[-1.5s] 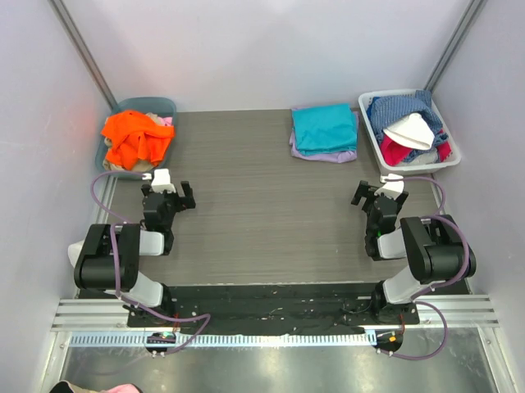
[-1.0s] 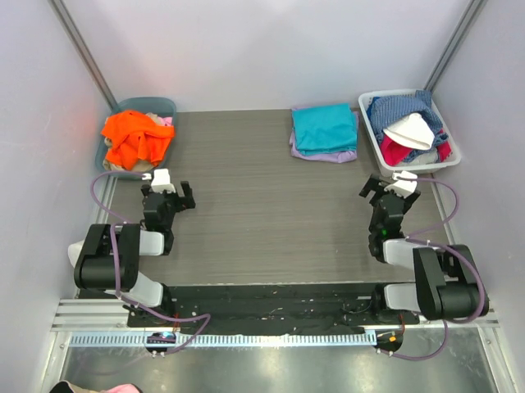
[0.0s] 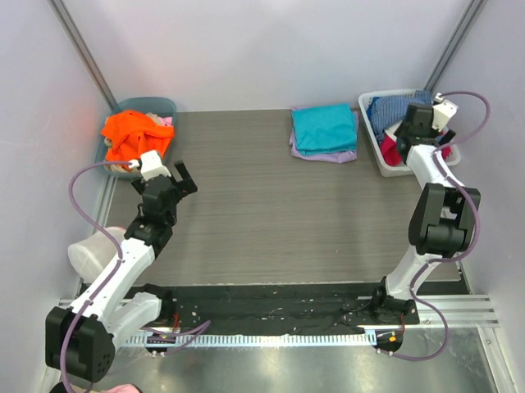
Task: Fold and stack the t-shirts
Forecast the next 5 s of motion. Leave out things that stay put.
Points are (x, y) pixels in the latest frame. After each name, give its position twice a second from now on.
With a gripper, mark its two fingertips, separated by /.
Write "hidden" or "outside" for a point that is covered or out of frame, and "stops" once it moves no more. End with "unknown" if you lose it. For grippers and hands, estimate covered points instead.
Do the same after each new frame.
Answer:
orange t-shirt: (136, 138) (136, 138) (136, 138) (136, 138) (165, 144) (195, 151) (227, 238) (227, 245) stops
robot's left gripper: (159, 183)/(187, 172) (160, 175)/(188, 166) (128, 140)/(155, 128) (137, 143)/(152, 136) (144, 116)/(145, 116) (152, 69)/(153, 69) (195, 215)/(217, 205) (194, 208)/(216, 199) (184, 218)/(208, 208) stops
robot's right gripper: (408, 133)/(432, 149) (365, 119)/(392, 130) (347, 147)/(374, 157) (343, 157)/(370, 166) (346, 161)/(374, 170) (355, 163)/(384, 173) (353, 172)/(382, 182) (313, 203)/(341, 204) (265, 266)/(289, 252) (255, 275)/(272, 264) (262, 271)/(262, 271)

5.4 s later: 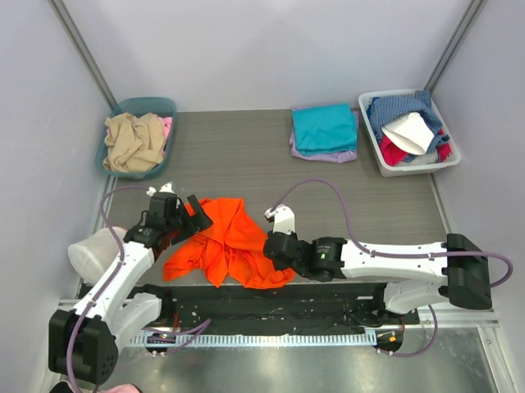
orange t-shirt: (230, 245) (231, 246) (235, 239) (247, 207) (247, 211) (246, 205) (255, 211) (263, 224) (261, 230) (265, 191) (267, 183)
robot's left gripper: (190, 233)/(211, 222) (197, 235)/(213, 227) (205, 225)/(206, 225) (179, 180)/(180, 179) (173, 194)/(173, 194) (152, 173)/(153, 172) (151, 191)/(152, 190) (158, 211)/(159, 211) (173, 210)/(173, 210) (182, 149)/(183, 149) (181, 205)/(181, 205)
robot's right gripper: (272, 253)/(272, 253) (278, 256)/(278, 256) (283, 256)/(283, 256) (316, 224)/(316, 224) (327, 222)/(327, 222) (342, 207)/(342, 207) (364, 191)/(364, 191) (359, 190)/(359, 190) (358, 194)/(358, 194) (358, 142)/(358, 142) (341, 195)/(341, 195)

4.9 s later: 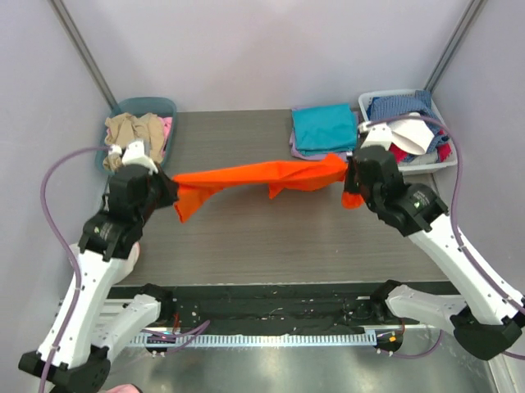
orange t-shirt: (267, 179) (273, 211) (271, 220) (270, 221) (270, 221) (270, 221) (270, 221) (269, 219) (262, 219) (281, 236) (302, 254)
robot's left gripper: (177, 183)/(177, 183) (192, 244)/(197, 242) (183, 224)/(198, 215) (191, 241)/(204, 233) (193, 253)/(207, 245) (183, 240)/(200, 232) (188, 246)/(201, 241) (203, 243)/(203, 242) (186, 200)/(186, 199) (187, 225)/(187, 225) (226, 226)/(227, 226)
robot's right gripper: (349, 172)/(349, 172) (315, 243)/(336, 243) (322, 231)/(344, 233) (317, 248)/(338, 250) (314, 256)/(335, 257) (313, 255)/(334, 257) (311, 258)/(332, 260) (322, 263)/(322, 263) (328, 212)/(328, 212) (376, 211)/(376, 211) (319, 192)/(319, 192)

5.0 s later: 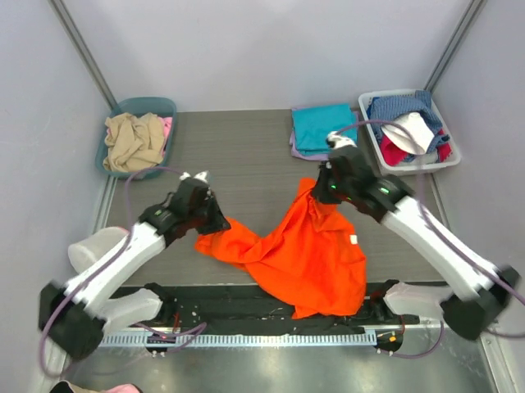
orange t-shirt: (302, 255) (292, 221) (290, 189) (284, 177) (287, 195) (282, 206) (281, 188) (271, 157) (272, 172) (273, 188) (275, 203)
robot's left gripper: (228, 226)/(229, 226) (222, 184)/(223, 184) (220, 155)/(220, 155) (207, 171)/(208, 171) (195, 181)/(195, 181) (222, 172)/(223, 171) (221, 148)/(222, 148) (181, 174)/(181, 174) (190, 187)/(191, 186) (225, 175)/(225, 175) (223, 153)/(223, 153)
robot's right gripper: (315, 192)/(315, 192) (314, 170)/(314, 170) (324, 136)/(324, 136) (345, 147)/(345, 147) (373, 140)/(373, 140) (322, 163)/(322, 163) (328, 141)/(328, 141) (366, 142)/(366, 142) (365, 156)/(365, 156) (318, 177)/(318, 177) (328, 160)/(328, 160)

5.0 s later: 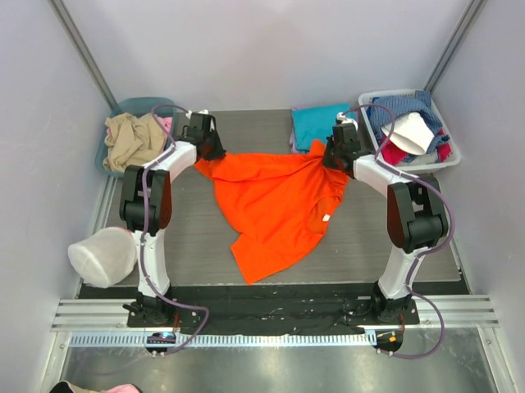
orange t-shirt: (275, 203) (288, 195) (293, 192) stops
robot's left gripper: (223, 155)/(224, 154) (210, 154)/(231, 147) (196, 164)/(219, 157) (195, 172)/(215, 167) (202, 165)/(211, 162) (209, 167)/(209, 167) (206, 172)/(206, 172) stops
robot's right gripper: (326, 161)/(326, 161) (340, 144)/(347, 146) (343, 146)/(359, 150) (344, 148)/(362, 152) (344, 155)/(361, 160) (342, 159)/(359, 163) (300, 206)/(319, 206) (281, 246)/(299, 252) (278, 262)/(293, 271) (283, 268)/(298, 275) (274, 267)/(288, 274)

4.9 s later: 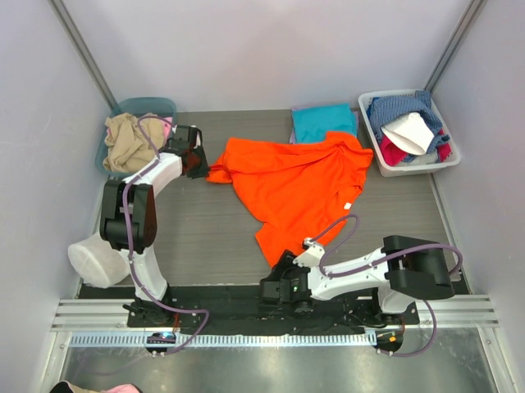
orange t-shirt: (295, 190) (295, 190) (295, 190) (293, 191) (279, 201) (271, 215) (276, 225) (281, 231) stops
robot's left gripper: (207, 174)/(207, 174) (207, 175)/(207, 175) (207, 176)/(207, 176) (206, 175)/(206, 175) (186, 169)/(187, 169) (178, 190)/(178, 189) (182, 198)/(182, 198) (182, 203)/(183, 203) (183, 206)/(183, 206) stops
robot's right gripper: (275, 267)/(290, 274) (269, 263)/(282, 270) (272, 262)/(276, 265) (287, 263)/(287, 263) (303, 230)/(303, 230) (312, 200)/(312, 200) (316, 230)/(316, 230) (285, 238)/(304, 234) (292, 226)/(315, 219) (293, 231)/(310, 222) (290, 237)/(305, 228)

